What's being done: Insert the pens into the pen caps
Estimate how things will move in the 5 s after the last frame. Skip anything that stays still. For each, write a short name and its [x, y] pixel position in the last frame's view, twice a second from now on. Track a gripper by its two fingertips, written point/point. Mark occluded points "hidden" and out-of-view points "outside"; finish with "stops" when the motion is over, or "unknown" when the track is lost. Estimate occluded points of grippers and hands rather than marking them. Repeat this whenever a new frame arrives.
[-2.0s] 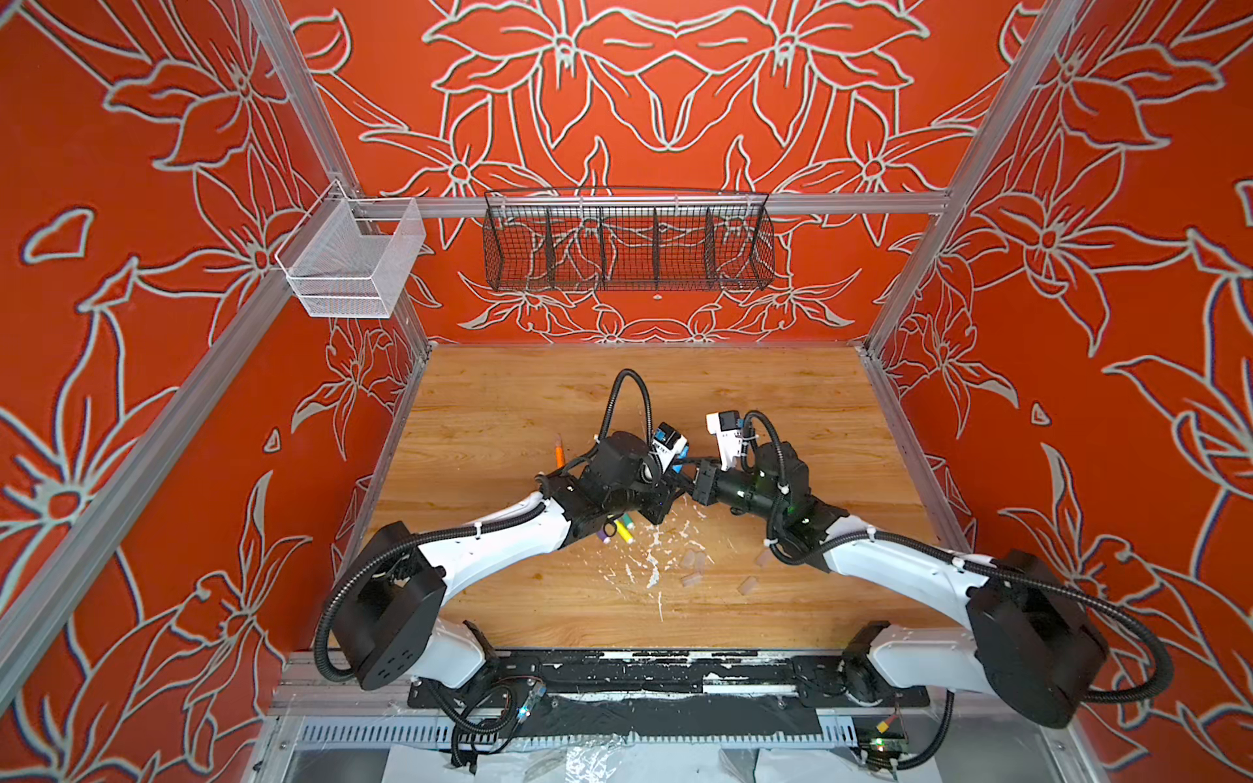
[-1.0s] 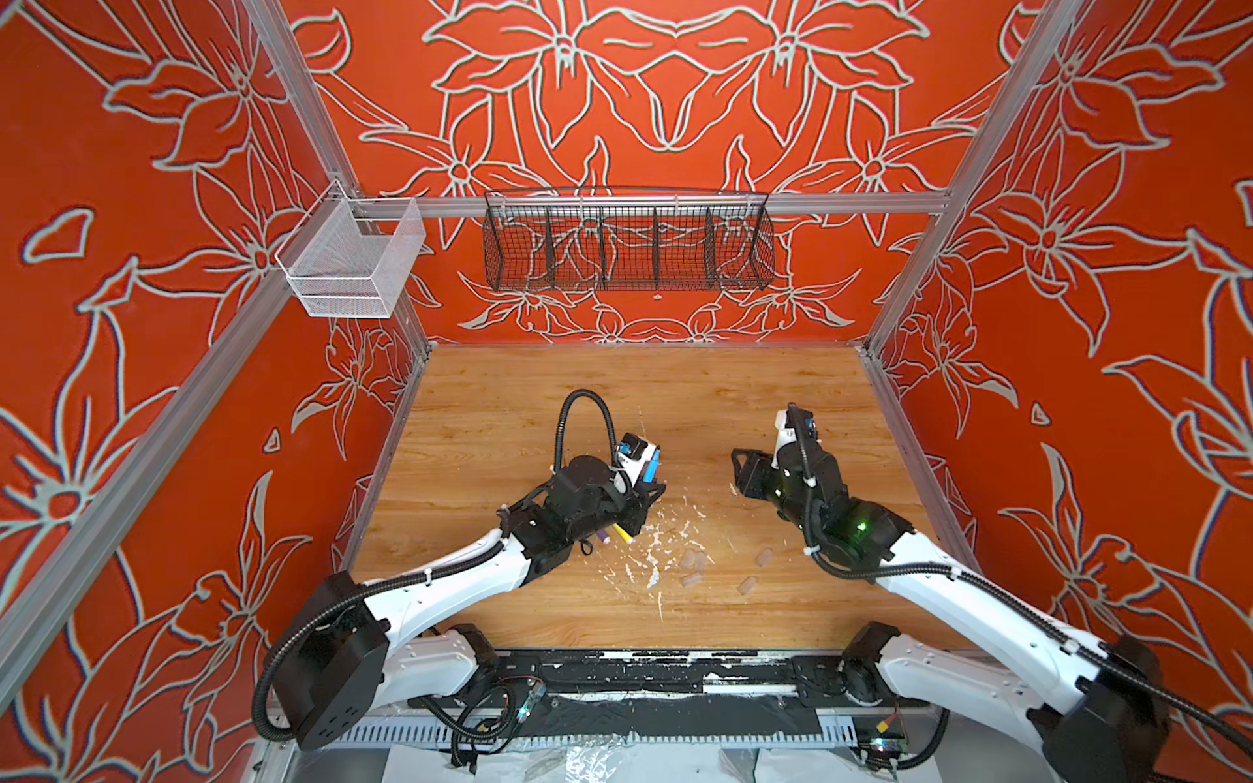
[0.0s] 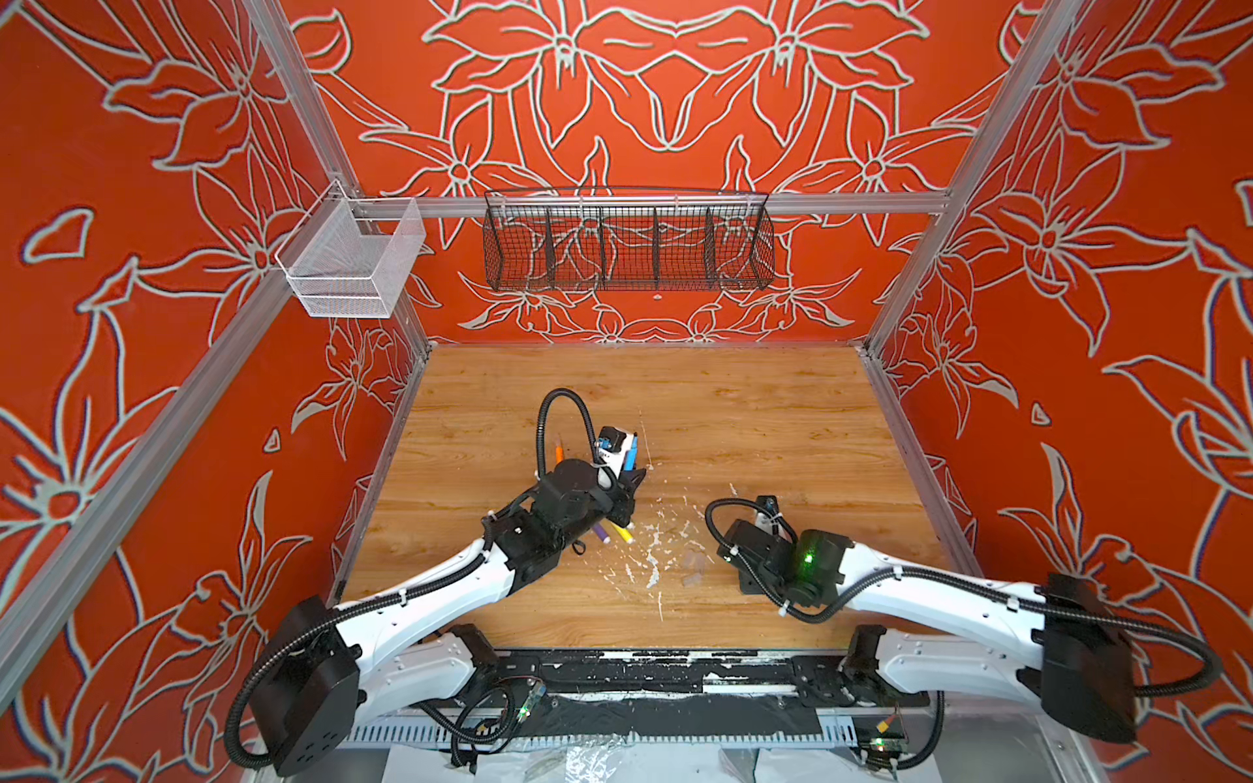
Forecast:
blue pen: [630, 456] [631, 456] [632, 458] [632, 458] [632, 458] [632, 458] [632, 458] [634, 458] [639, 462] [652, 472] [661, 475]
robot's left gripper: [637, 468]/[642, 470] [637, 469]/[642, 471] [639, 471]/[644, 473] [640, 471]/[644, 474] [640, 471]/[644, 474] [640, 471]/[644, 474] [640, 472]/[644, 474] [640, 472]/[644, 474] [643, 474]/[647, 477] [664, 490]/[668, 493] [676, 494]/[679, 497]
robot's right gripper: [746, 566]/[774, 566] [732, 584]/[763, 583] [736, 588]/[768, 588] [751, 591]/[778, 591] [748, 590]/[774, 591] [739, 585]/[756, 586] [738, 583]/[754, 584] [741, 577]/[749, 577] [752, 572]/[759, 573] [719, 480]/[725, 482] [672, 437]/[677, 438]

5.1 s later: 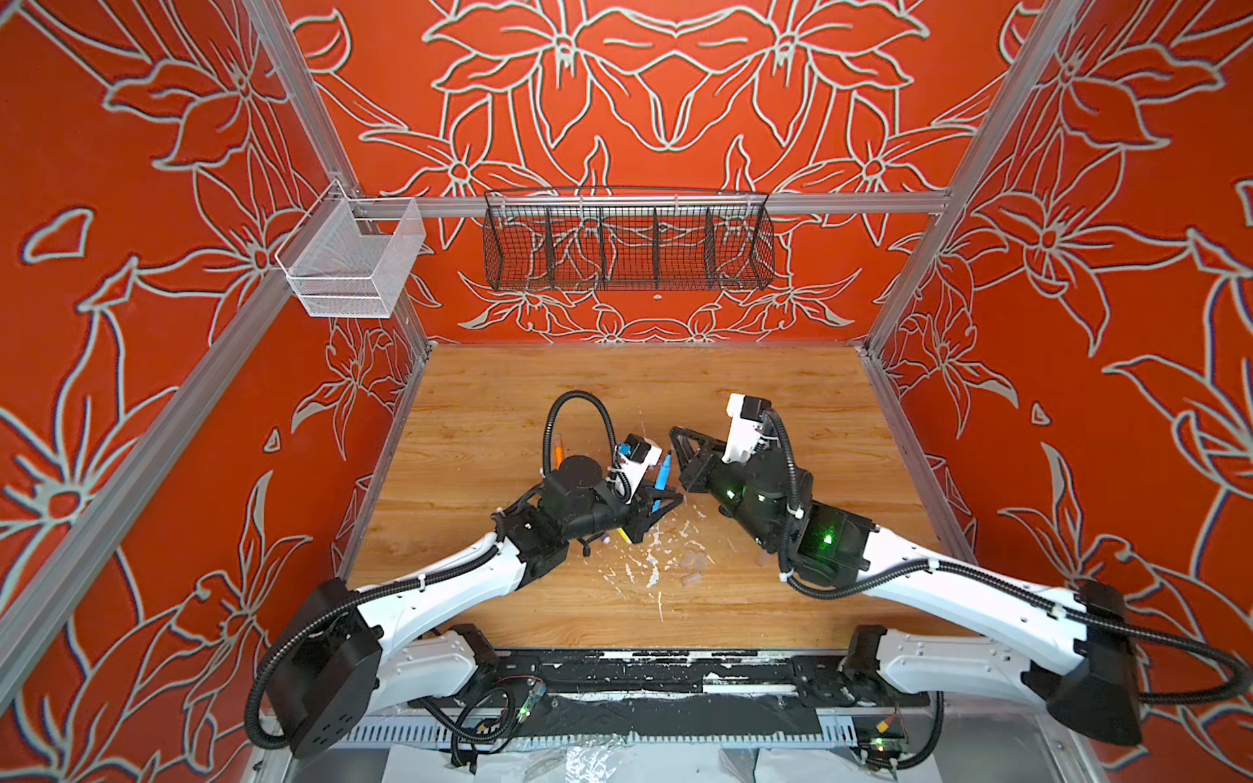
robot's right gripper: [672, 431]/[678, 432] [666, 412]/[671, 413] [653, 425]/[659, 426] [662, 428]/[667, 429] [660, 437]/[666, 437] [661, 453]/[666, 453] [652, 470]/[671, 466] [694, 455]/[714, 453] [664, 437]/[685, 437] [654, 444]/[667, 443] [653, 447]/[662, 446]

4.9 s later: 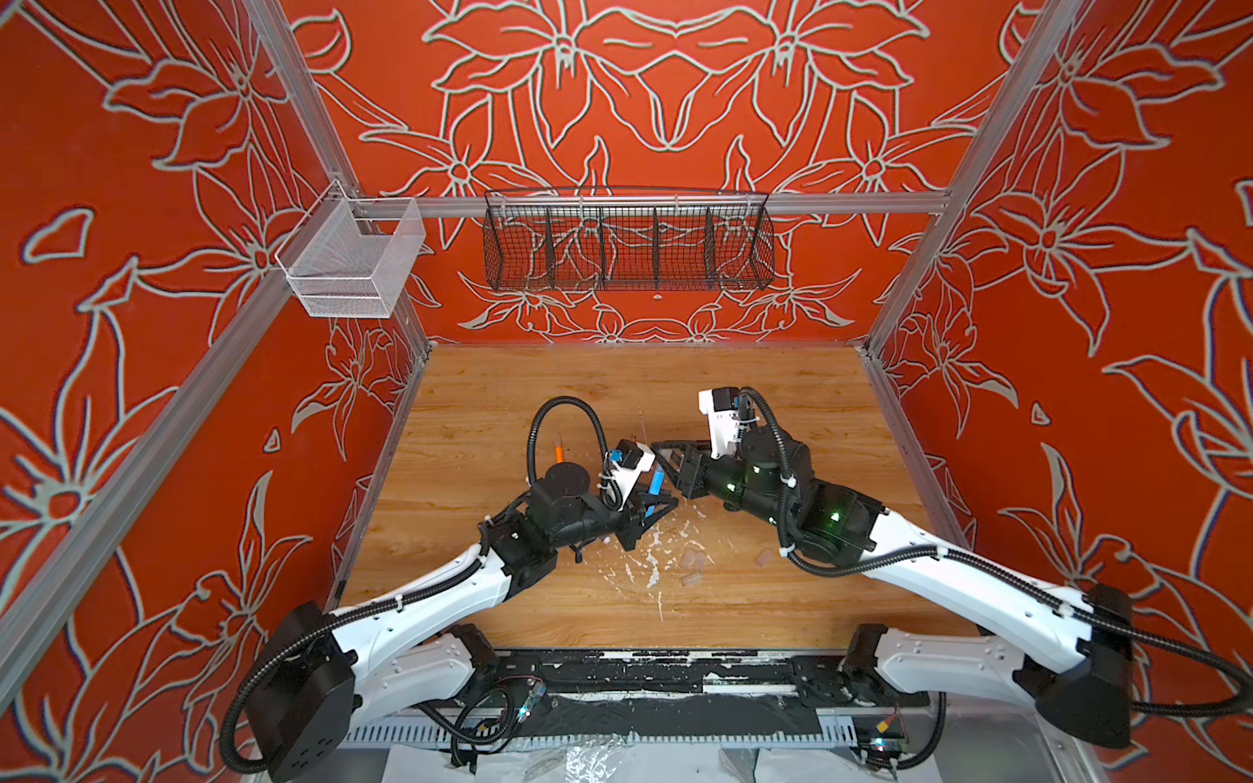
blue pen: [656, 482] [656, 482] [659, 465] [640, 451] [597, 421] hidden hidden hidden [550, 470] [550, 470] hidden
clear pen cap: hidden hidden hidden hidden [597, 397] hidden hidden hidden hidden hidden [544, 448]
robot's left gripper: [672, 497]/[675, 501] [669, 499]/[672, 502] [667, 475]/[671, 479] [662, 477]/[666, 480] [586, 444]/[591, 444] [533, 463]/[537, 461] [540, 470]/[544, 468] [545, 473]/[550, 471] [545, 476]/[555, 472] [587, 452]/[606, 454] [627, 457]/[639, 460]
robot's right gripper: [652, 447]/[663, 446] [650, 453]/[656, 452] [658, 434]/[664, 435] [652, 436]/[658, 436] [719, 439]/[753, 444] [761, 443]/[796, 448] [749, 442]/[782, 448] stops

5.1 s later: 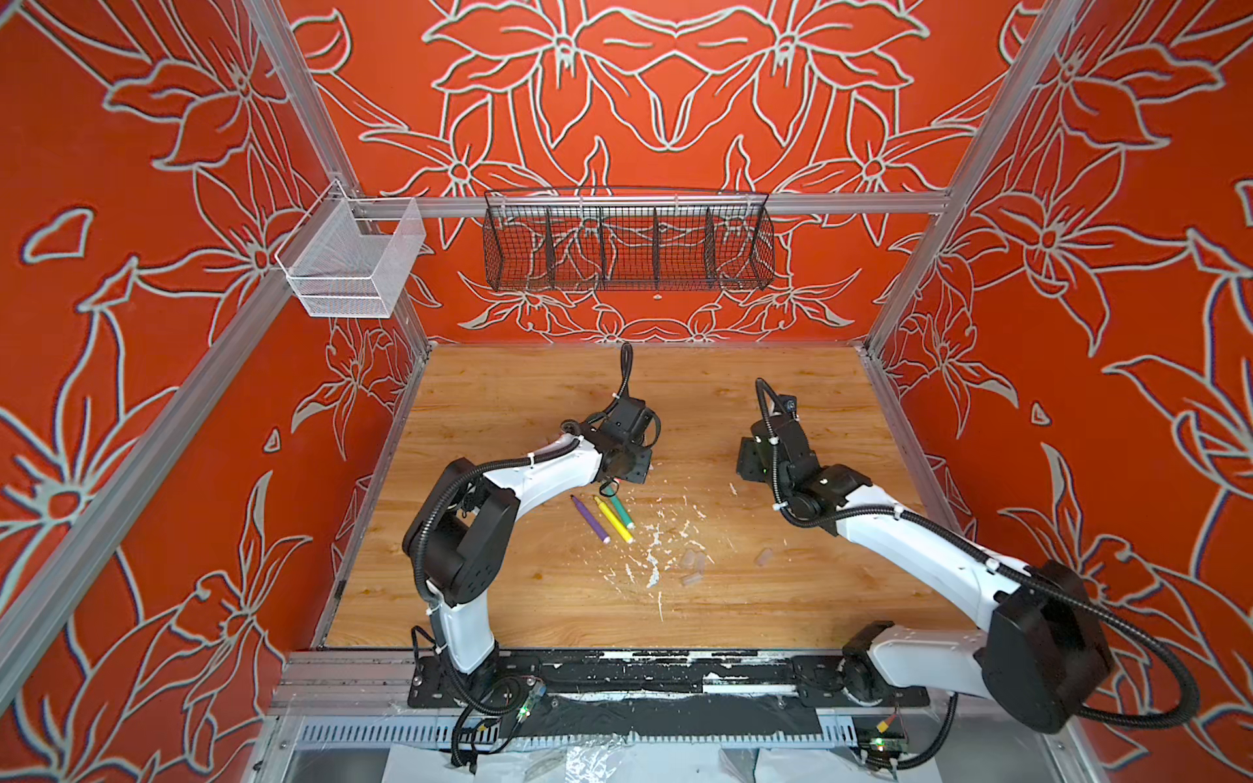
pink pen: hidden [624, 460] [624, 460] [624, 460] [624, 460] hidden [648, 446] [670, 458] stops
robot's left gripper: [626, 460]/[638, 463] [623, 459]/[634, 462] [615, 464]/[625, 467] [618, 469]/[625, 471] [621, 470]/[624, 471] [619, 480]/[622, 480] [641, 471]/[644, 472] [661, 478]/[664, 479] [671, 483]/[673, 485] stops
robot's right gripper: [745, 444]/[778, 449] [744, 443]/[778, 448] [744, 445]/[778, 449] [744, 444]/[777, 449] [744, 444]/[777, 449] [737, 443]/[770, 448] [703, 451]/[731, 455] [670, 456]/[687, 458] [668, 456]/[675, 457] [668, 456]/[672, 456] [663, 452]/[666, 453]

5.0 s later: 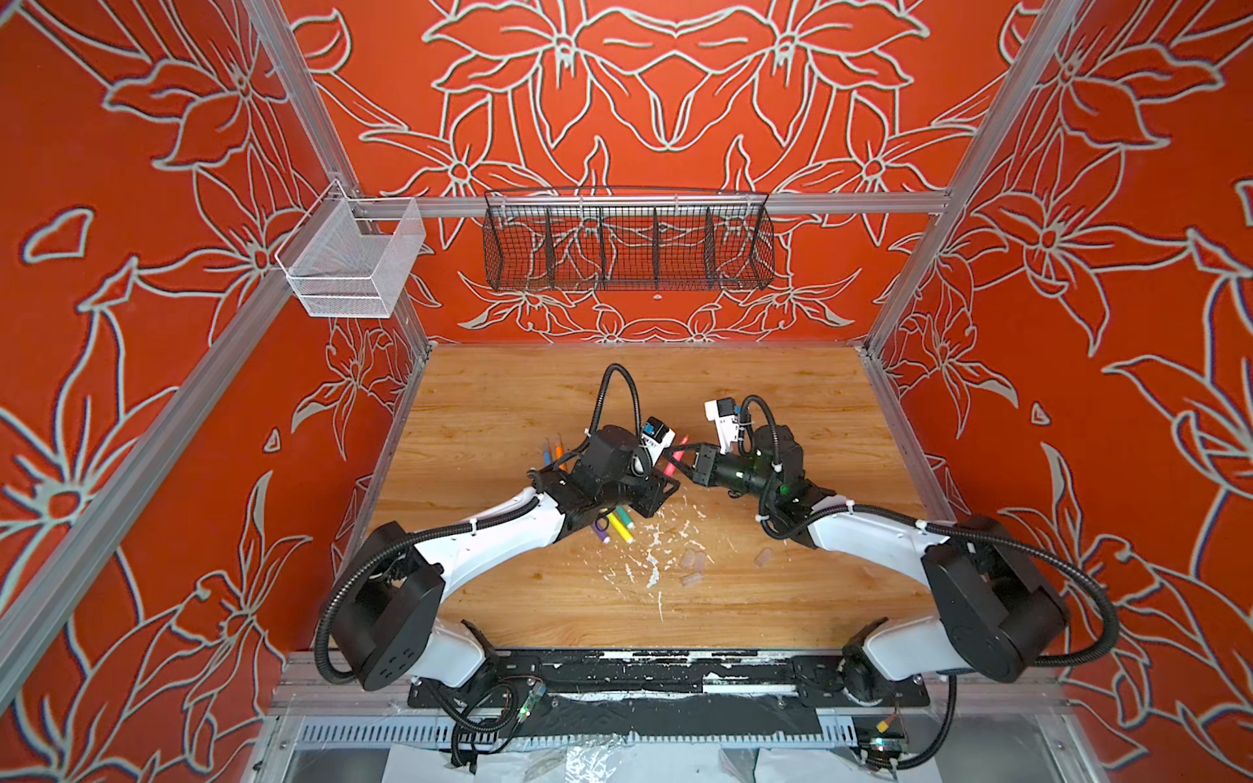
pink pen: [675, 462] [668, 458] [662, 457] [655, 456] [646, 456] [638, 456] [630, 454] stops
robot's left gripper: [665, 477]/[677, 486] [663, 476]/[671, 482] [663, 478]/[667, 480] [648, 469]/[652, 471] [637, 476]/[641, 478] [635, 473]/[640, 475] stops
robot's right gripper: [663, 452]/[666, 453] [652, 458]/[655, 458] [650, 458]/[654, 458] [675, 452]/[690, 452] [692, 451]/[713, 451] [766, 516]/[791, 522] [774, 548]/[797, 554] [759, 549]/[781, 555] [758, 554]/[778, 559] [763, 555]/[777, 558] [760, 549]/[768, 551]

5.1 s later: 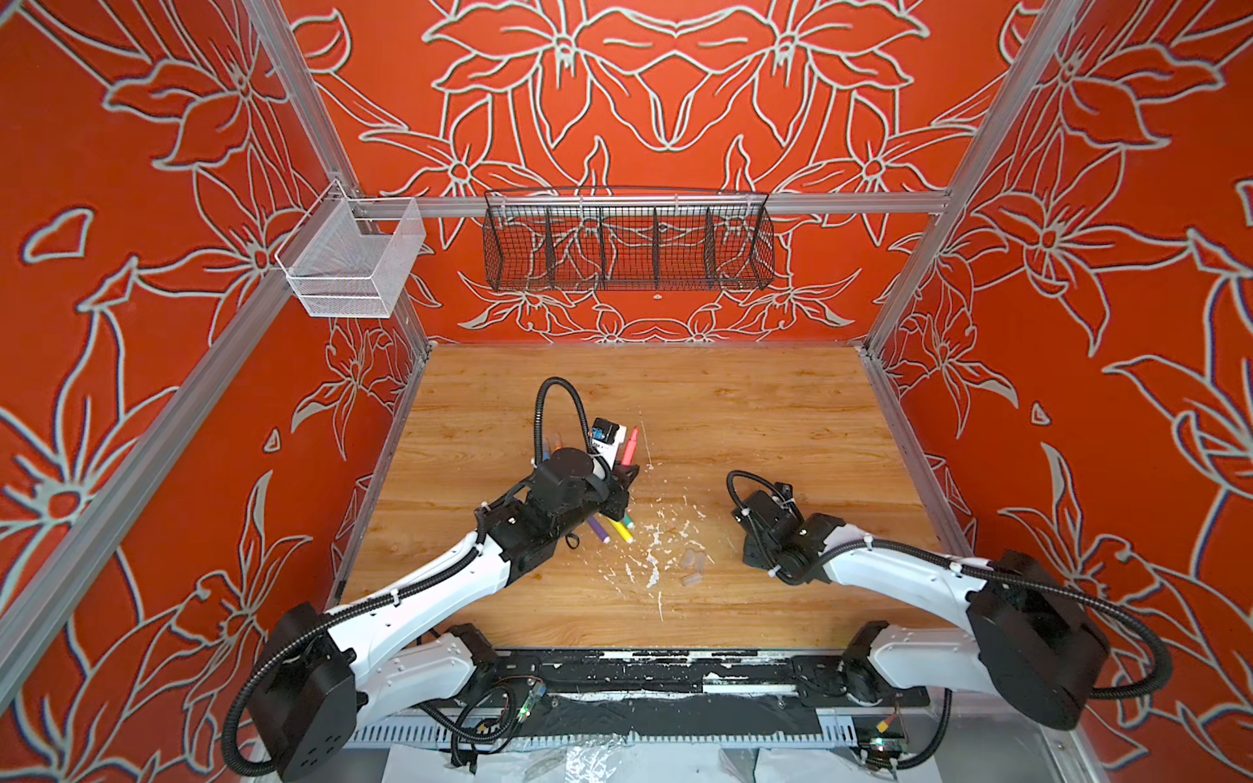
pink pen: [629, 448] [629, 449] [629, 450] [637, 455] [648, 462] [660, 473] stops
clear pen cap: hidden hidden hidden hidden [720, 450] [700, 451] [684, 448] [681, 446] [682, 444] [676, 446] [670, 450]
robot's left gripper: [630, 465]/[634, 467] [630, 465]/[634, 467] [631, 465]/[635, 467] [636, 469]/[641, 472] [650, 478]/[654, 481] [666, 496]/[669, 499] stops
robot's right gripper: [760, 549]/[769, 551] [761, 553]/[776, 557] [763, 553]/[770, 555] [754, 503]/[761, 505] [722, 443]/[727, 444] [710, 441]/[714, 441] [687, 439]/[689, 439] [677, 440]/[680, 439] [683, 435]/[685, 434] [674, 439]/[676, 439] [667, 457]/[670, 456]

